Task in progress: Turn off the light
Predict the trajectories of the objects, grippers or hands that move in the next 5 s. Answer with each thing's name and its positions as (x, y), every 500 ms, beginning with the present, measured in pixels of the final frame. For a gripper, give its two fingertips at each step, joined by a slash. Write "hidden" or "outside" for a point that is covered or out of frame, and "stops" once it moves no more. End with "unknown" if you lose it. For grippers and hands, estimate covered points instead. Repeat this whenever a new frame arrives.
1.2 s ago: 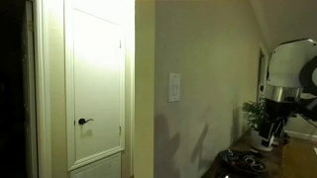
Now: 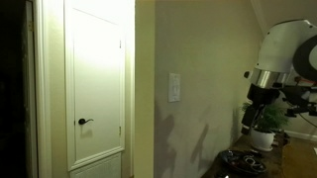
gripper: (252, 125)/(244, 133) (227, 112)/(220, 117) (203, 100)/(199, 101) (190, 97)/(189, 97) (183, 91)/(183, 91) (181, 89)/(180, 89) (180, 90)/(179, 90) (180, 90)/(179, 90) (181, 92)/(181, 92) stops

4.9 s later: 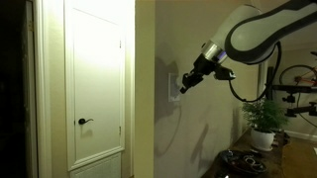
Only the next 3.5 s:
gripper: (182, 92)/(182, 92) (182, 91)/(181, 91) (181, 91)/(180, 91) (180, 90)/(179, 90) (180, 91)/(179, 91) (185, 95)/(184, 95) (202, 110)/(200, 110) (242, 124)/(237, 130)

